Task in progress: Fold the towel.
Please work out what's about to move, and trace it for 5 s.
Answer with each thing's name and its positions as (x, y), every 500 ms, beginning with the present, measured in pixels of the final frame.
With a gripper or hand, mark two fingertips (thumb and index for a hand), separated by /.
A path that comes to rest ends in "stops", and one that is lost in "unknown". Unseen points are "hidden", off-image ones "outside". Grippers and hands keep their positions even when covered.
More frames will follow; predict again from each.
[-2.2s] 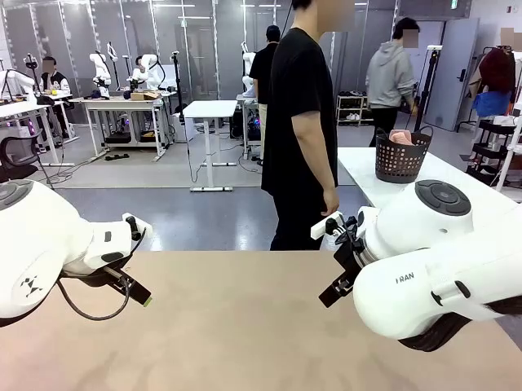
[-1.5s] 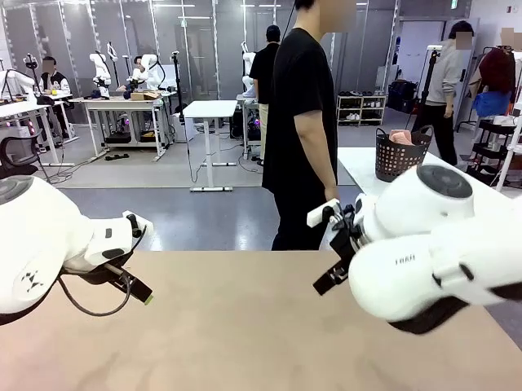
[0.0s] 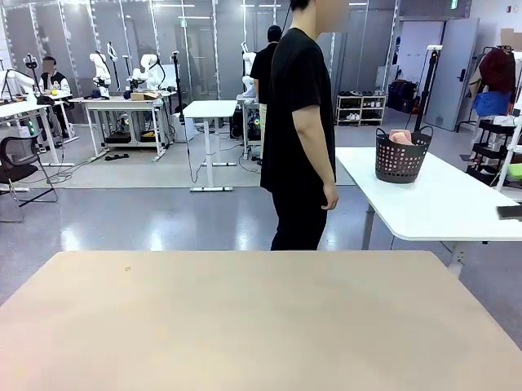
black perforated basket: (402, 158) (402, 158) (402, 158) (402, 158) (368, 160) (316, 192) (278, 189) (328, 218) (369, 242) (377, 248) (377, 249)
pink towel: (400, 152) (400, 152) (400, 152) (400, 152) (367, 156) (314, 188) (275, 184) (326, 210) (366, 235) (366, 213) (357, 180)
hand on the left: (336, 203)/(328, 209) (338, 198)/(330, 204) (383, 142)/(387, 153) (387, 139)/(393, 150) (355, 158)/(357, 169) (289, 174)/(291, 186) (241, 156)/(241, 173) (288, 173)/(284, 187) (354, 221)/(360, 231) (336, 178)/(344, 189) (298, 112)/(304, 123)
hand on the right: outside outside outside outside outside (316, 163)/(323, 171) (300, 155)/(303, 167) (342, 177)/(350, 187) (375, 197)/(386, 205) (381, 202)/(393, 208) (381, 202)/(393, 208)
robot's right gripper: (502, 214)/(516, 175) outside stops

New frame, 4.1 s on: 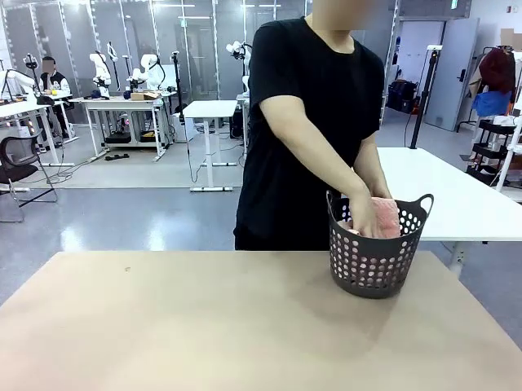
black perforated basket: (376, 247) (377, 248) (377, 249) (378, 249) (382, 250) (382, 249) (386, 250) (390, 253) stops
pink towel: (373, 239) (364, 206) (355, 173) (260, 102) (215, 170) (223, 265) (231, 299) (231, 296) (224, 271) (209, 258) (206, 263)
hand on the left: (367, 231)/(376, 241) (328, 165)/(336, 176) (290, 99)/(296, 110) outside (214, 69)/(212, 84) (227, 189)/(218, 208) (230, 275)/(214, 294) (231, 282)/(215, 297) (241, 184)/(242, 196) (171, 156)/(171, 167) (143, 189)/(146, 199)
hand on the right: (381, 201)/(392, 208) (381, 202)/(393, 208) (381, 202)/(393, 208) (380, 201)/(396, 204) (379, 202)/(397, 203) (372, 203)/(389, 205) (359, 208)/(372, 214) (329, 224)/(327, 234) (265, 183)/(260, 203) (274, 210)/(271, 225) (292, 207)/(287, 219)

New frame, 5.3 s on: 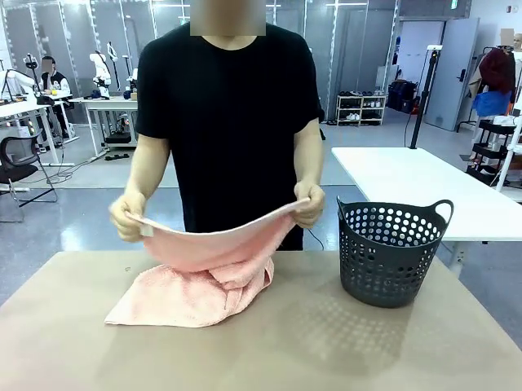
pink towel: (206, 268) (214, 236) (218, 242) (222, 246) (224, 244) (223, 244) (223, 244) stops
hand on the left: (135, 214)/(141, 225) (112, 168)/(115, 181) (119, 175)/(123, 187) (126, 179)/(130, 190) (130, 172)/(133, 183) (127, 169)/(131, 182) (128, 169)/(132, 182) (126, 169)/(130, 182) (124, 169)/(128, 182) (123, 167)/(127, 180) (122, 165)/(126, 178)
hand on the right: (301, 199)/(294, 209) (323, 160)/(317, 173) (330, 168)/(324, 180) (337, 175)/(330, 187) (343, 177)/(336, 190) (344, 179)/(338, 192) (346, 175)/(339, 188) (345, 174)/(339, 187) (344, 173)/(338, 187) (344, 170)/(338, 183) (345, 168)/(338, 179)
robot's left gripper: outside outside outside outside outside outside/(0, 135) (9, 181)/(30, 142) (11, 182)/(33, 144) (36, 177)/(51, 138) (95, 154)/(105, 117) (131, 156)/(142, 123)
robot's right gripper: outside outside outside outside outside (485, 153)/(494, 178) (443, 154)/(457, 191) (436, 156)/(452, 193) (407, 152)/(422, 192) (357, 138)/(365, 175) (338, 135)/(344, 170)

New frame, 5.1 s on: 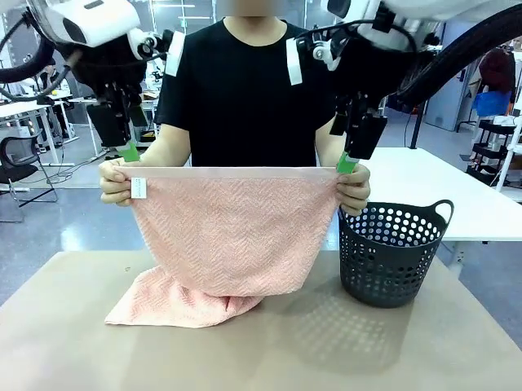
pink towel: (223, 239) (223, 239) (224, 238) (224, 237) (225, 237) (226, 237) (226, 237) (226, 237) (226, 236) (240, 224) (237, 226)
hand on the left: (122, 165)/(126, 178) (122, 165)/(127, 178) (123, 163)/(128, 175) (125, 161)/(130, 172) (126, 161)/(131, 172) (127, 164)/(133, 176) (146, 172)/(150, 185) (192, 186)/(192, 200) (239, 200)/(234, 214) (264, 156)/(263, 170) (236, 173)/(228, 186)
hand on the right: (345, 167)/(338, 178) (345, 167)/(338, 178) (346, 165)/(339, 176) (346, 163)/(339, 173) (347, 160)/(343, 170) (347, 167)/(346, 177) (336, 182)/(332, 195) (319, 192)/(312, 206) (303, 202)/(292, 217) (302, 201)/(289, 214) (300, 224)/(296, 239)
robot's left gripper: (135, 161)/(145, 129) (145, 175)/(153, 145) (151, 198)/(159, 170) (152, 204)/(158, 184) (156, 198)/(157, 193) stops
robot's right gripper: (335, 139)/(340, 173) (324, 159)/(328, 190) (323, 176)/(327, 204) (323, 194)/(323, 199) stops

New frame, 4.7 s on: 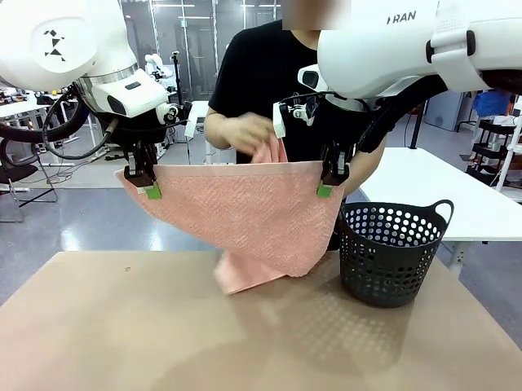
pink towel: (247, 216) (231, 233) (228, 236) (229, 234) (231, 230) (231, 226) (232, 215) (241, 200) (242, 187) (238, 215) (236, 227)
hand on the left: (272, 129)/(269, 141) (212, 203)/(201, 216) (218, 213)/(210, 228) (196, 207)/(192, 222) (145, 201)/(144, 213) (231, 131)/(236, 139) (201, 112)/(208, 119) (179, 85)/(184, 95) (191, 85)/(197, 93) (155, 137)/(156, 151) (125, 158)/(118, 175)
hand on the right: (301, 199)/(289, 212) (299, 241)/(301, 257) (266, 219)/(261, 236) (259, 209)/(248, 225) (275, 217)/(263, 232) (245, 152)/(237, 165) (301, 160)/(295, 172) (343, 108)/(339, 123) (365, 98)/(360, 112) (345, 135)/(341, 148) (343, 158)/(345, 174)

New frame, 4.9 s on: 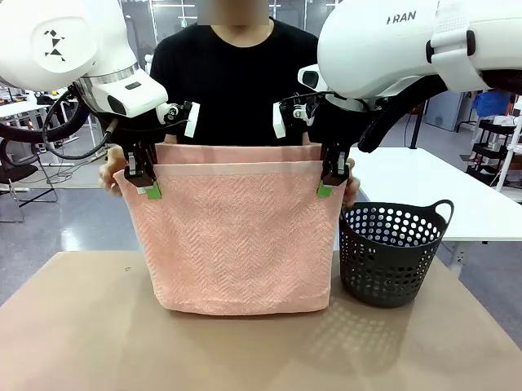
hand on the left: (125, 159)/(117, 176) (125, 156)/(123, 169) (125, 152)/(129, 162) (126, 153)/(130, 163) (127, 154)/(131, 163) (128, 153)/(133, 163) (129, 153)/(135, 162) (129, 150)/(134, 159) (127, 147)/(131, 155) (125, 144)/(129, 150) (126, 144)/(129, 149)
hand on the right: (343, 158)/(346, 174) (343, 160)/(342, 173) (343, 161)/(338, 172) (344, 162)/(340, 172) (345, 160)/(341, 170) (347, 155)/(342, 165) (348, 150)/(342, 160) (349, 146)/(343, 157) (349, 145)/(343, 154) stops
robot's left gripper: (157, 197)/(157, 196) (158, 197)/(158, 196) (158, 197)/(158, 196) (158, 197)/(158, 196) (155, 202)/(159, 186) (154, 181)/(160, 156) (145, 163)/(152, 125) (145, 166)/(152, 128) (153, 171)/(162, 135) (166, 174)/(173, 144) (161, 187)/(165, 169)
robot's right gripper: (322, 195)/(322, 196) (322, 195)/(322, 195) (322, 195)/(322, 196) (322, 195)/(322, 196) (322, 181)/(324, 203) (320, 157)/(323, 185) (319, 121)/(323, 160) (322, 125)/(326, 163) (317, 125)/(321, 162) (311, 134)/(314, 166) (317, 169)/(319, 180)

